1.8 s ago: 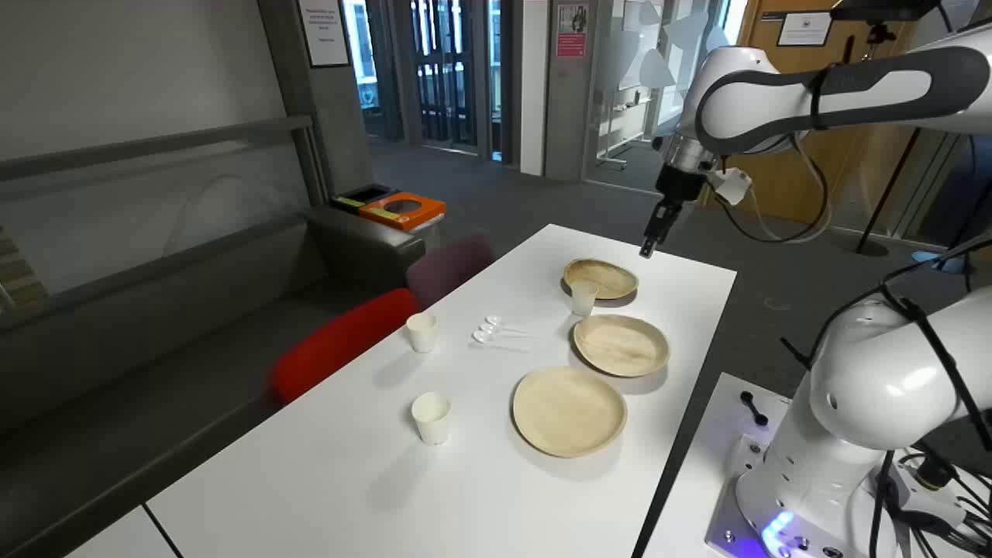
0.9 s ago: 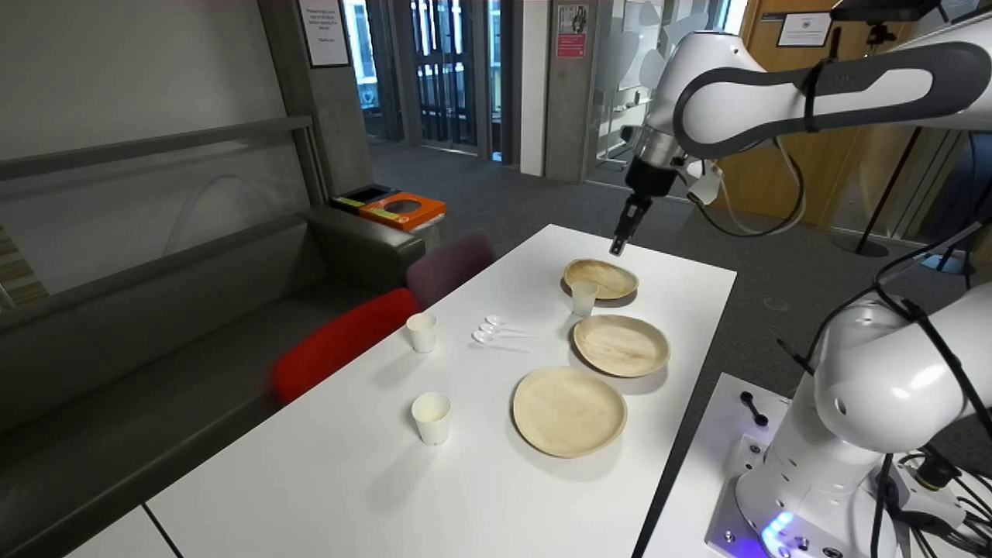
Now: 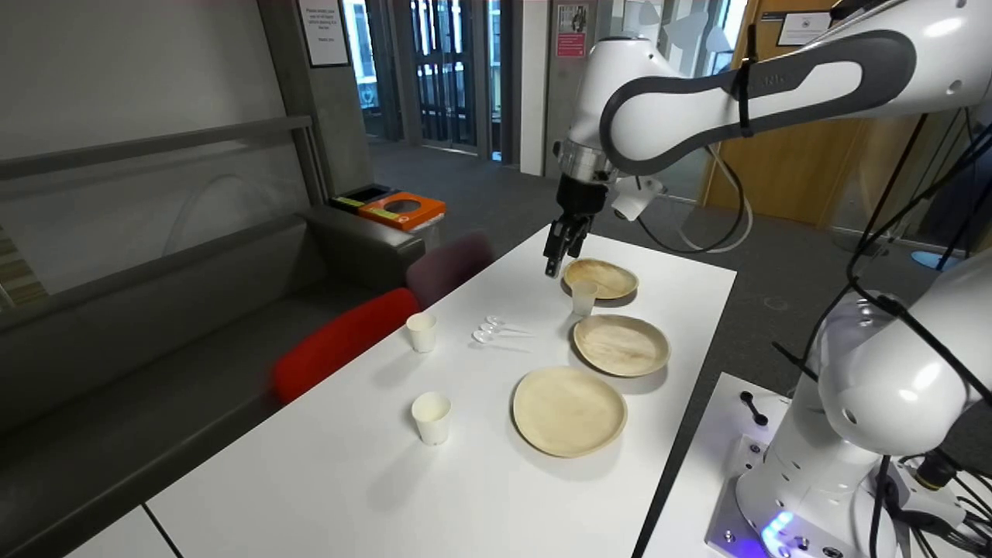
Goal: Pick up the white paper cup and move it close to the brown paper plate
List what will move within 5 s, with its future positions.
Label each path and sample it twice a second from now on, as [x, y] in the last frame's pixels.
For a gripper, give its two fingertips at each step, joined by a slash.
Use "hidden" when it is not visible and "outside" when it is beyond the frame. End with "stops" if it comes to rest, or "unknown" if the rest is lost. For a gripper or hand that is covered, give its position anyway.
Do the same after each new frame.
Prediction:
gripper: [571, 256]/[551, 275] [573, 255]/[551, 273] [543, 277]/[512, 296] [513, 301]/[481, 323] [497, 317]/[470, 339] [496, 318]/[469, 340] [486, 313]/[459, 336] [468, 319]/[442, 344] [467, 351]/[445, 380] [463, 365]/[444, 396] [452, 363]/[433, 394]

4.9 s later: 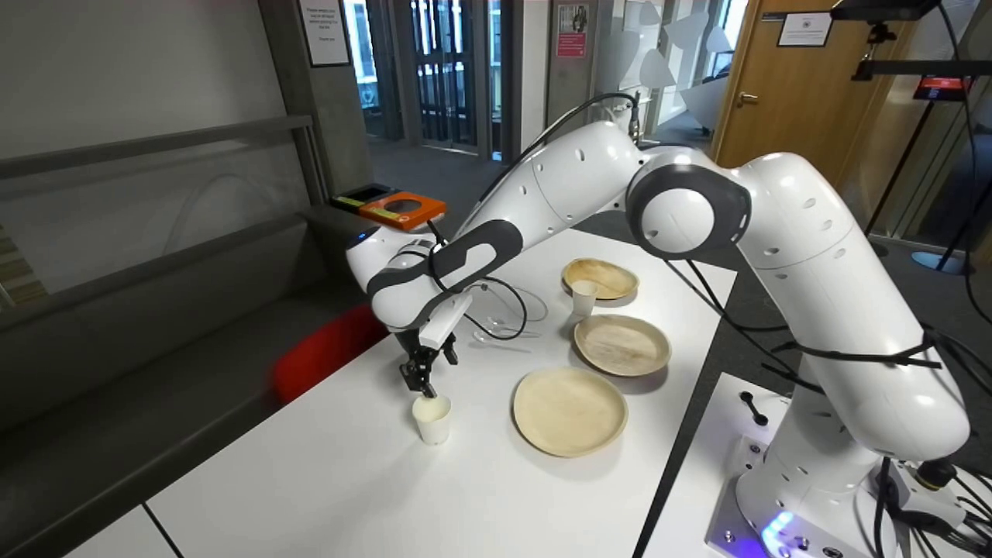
white paper cup: [432, 418] [432, 418] [432, 418] [434, 416] [436, 409] [442, 390] [458, 371] [477, 363] [499, 358] [518, 354] [519, 358]
gripper: [454, 364]/[435, 395] [452, 364]/[433, 394] [455, 367]/[435, 397] [455, 378]/[441, 401] [451, 389]/[448, 394] [451, 376]/[451, 377] [471, 355]/[470, 356] [489, 348]/[488, 349] [514, 343]/[514, 344] [533, 344]/[532, 345] [535, 344]/[523, 352]

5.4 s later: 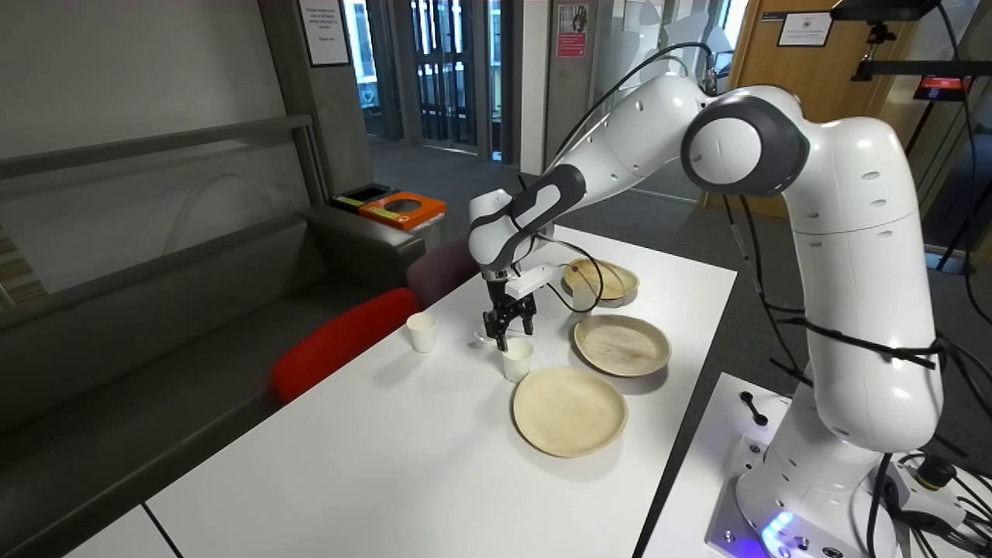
brown paper plate: [569, 411] [569, 411] [569, 411] [569, 411] [569, 411] [569, 411] [565, 412] [556, 418] [543, 429] [534, 439] [538, 442]
gripper: [528, 335]/[506, 350] [543, 341]/[522, 362] [557, 360]/[542, 386] [559, 364]/[545, 392] [565, 381]/[552, 407] [559, 398]/[555, 408] [550, 414]/[549, 414] [536, 422]/[536, 422] [526, 436]/[526, 436] [519, 451]/[519, 452] [523, 454]/[523, 454]

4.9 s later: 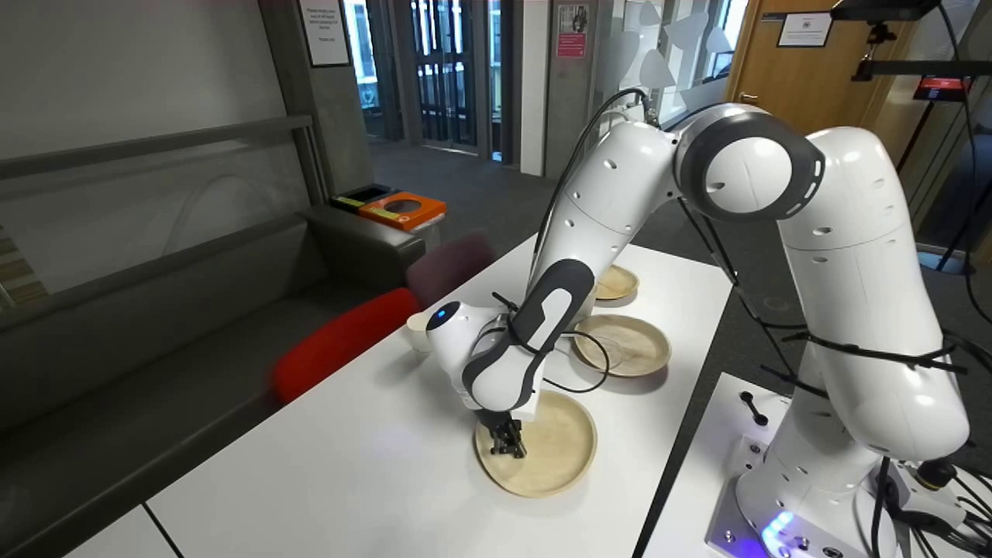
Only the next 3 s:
gripper: [521, 454]/[521, 454] [532, 456]/[532, 456] [539, 455]/[539, 461] [544, 439]/[542, 467] [542, 404]/[542, 444] [541, 383]/[542, 425] [543, 378]/[543, 419]

